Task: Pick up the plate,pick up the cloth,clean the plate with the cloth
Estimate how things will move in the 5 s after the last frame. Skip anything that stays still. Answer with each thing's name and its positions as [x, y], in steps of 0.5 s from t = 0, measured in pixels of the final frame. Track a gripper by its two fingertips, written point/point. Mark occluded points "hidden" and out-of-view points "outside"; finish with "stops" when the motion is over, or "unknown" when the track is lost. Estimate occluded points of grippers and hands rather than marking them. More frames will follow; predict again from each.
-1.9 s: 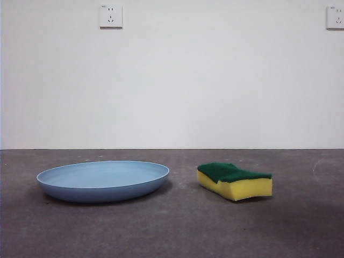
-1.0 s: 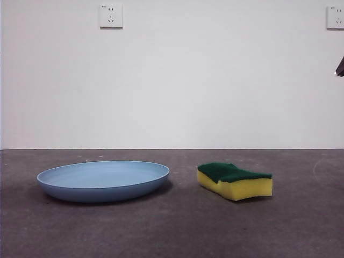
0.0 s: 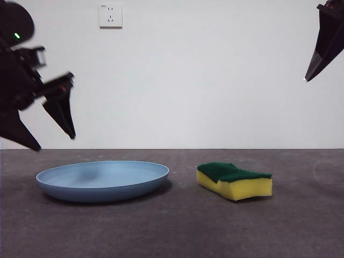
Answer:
blue plate: [103, 181] [103, 180] [103, 146] [79, 91] [71, 72] [83, 75] [154, 84] [159, 96] [157, 102] [165, 96] [174, 86]
yellow and green sponge: [234, 181] [234, 181] [234, 181] [234, 181] [232, 182] [225, 167] [193, 84] [184, 106] [178, 93] [204, 91] [181, 82]
left gripper: [39, 149]/[73, 138] [43, 179]/[68, 179] [53, 132]/[60, 133] [26, 77]/[31, 76] [16, 58]/[21, 56] [28, 60]/[34, 59] [95, 71]/[101, 70] [104, 77]/[109, 76] [100, 81]/[106, 81] [106, 77]/[112, 77] [111, 72]/[116, 70]
right gripper: [306, 81]/[343, 105] [305, 80]/[343, 105] [263, 67]/[309, 94] [228, 143]/[270, 149] [222, 174]/[244, 174] [222, 163]/[228, 164] [193, 80]/[199, 81] [183, 98]/[190, 99] [176, 89]/[182, 91] [200, 89]/[206, 90] [180, 78]/[186, 79]

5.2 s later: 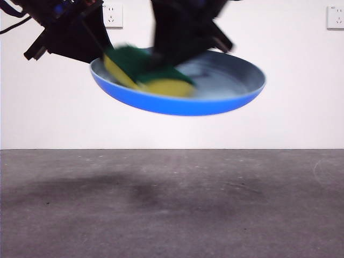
blue plate: [178, 82] [127, 114] [118, 180] stops
yellow and green sponge: [148, 74] [249, 44] hidden [246, 70] [234, 166] [238, 176] stops
left gripper: [112, 70]/[117, 68] [78, 93]/[84, 93] [65, 159]/[83, 160] [62, 75]/[94, 61] [49, 24]/[65, 0] [44, 20]/[63, 6] [26, 9]/[45, 7] [7, 29]/[22, 30] [5, 73]/[15, 73] outside outside
right gripper: [149, 68]/[156, 69] [246, 42]/[253, 43] outside [244, 64]/[250, 65] [223, 153]/[247, 154] [219, 86]/[253, 89] [253, 24]/[264, 27] [283, 33]/[287, 35] [288, 49]/[291, 53] stops

